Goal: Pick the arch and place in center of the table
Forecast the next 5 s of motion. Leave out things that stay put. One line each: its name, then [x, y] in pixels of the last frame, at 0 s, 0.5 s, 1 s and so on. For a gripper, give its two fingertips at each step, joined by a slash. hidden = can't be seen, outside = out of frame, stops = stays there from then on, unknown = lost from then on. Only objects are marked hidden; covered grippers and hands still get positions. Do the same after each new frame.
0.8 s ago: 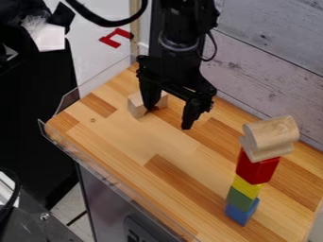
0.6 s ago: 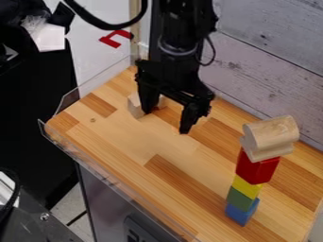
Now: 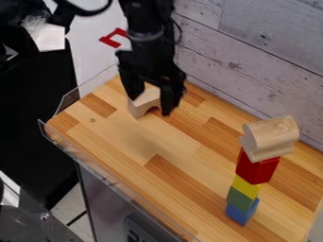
wooden arch block: [147, 102] [147, 102] [147, 102] [147, 102] [147, 102] [147, 103] [149, 104] [150, 103] [151, 100] [171, 110] [190, 122]
black robot gripper: [133, 99]/[166, 114] [135, 75]/[162, 93] [127, 69]/[152, 86] [123, 72]/[147, 88] [123, 77]/[147, 93] [125, 83]/[148, 100] [128, 99]/[151, 115] [130, 106]/[152, 120] [132, 108]/[152, 118] [155, 123]/[184, 127] [183, 141]/[210, 136]

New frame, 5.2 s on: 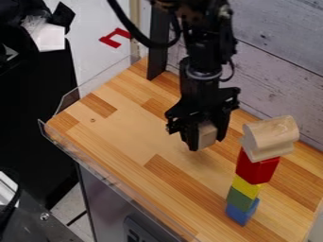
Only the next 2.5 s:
wooden arch block: [198, 128] [179, 132] [172, 136] [165, 140] stops
black robot gripper: [194, 149]/[220, 139] [181, 155]/[203, 140] [176, 157]/[196, 142] [172, 159]/[189, 144] [166, 158]/[187, 142] [160, 157]/[187, 139]

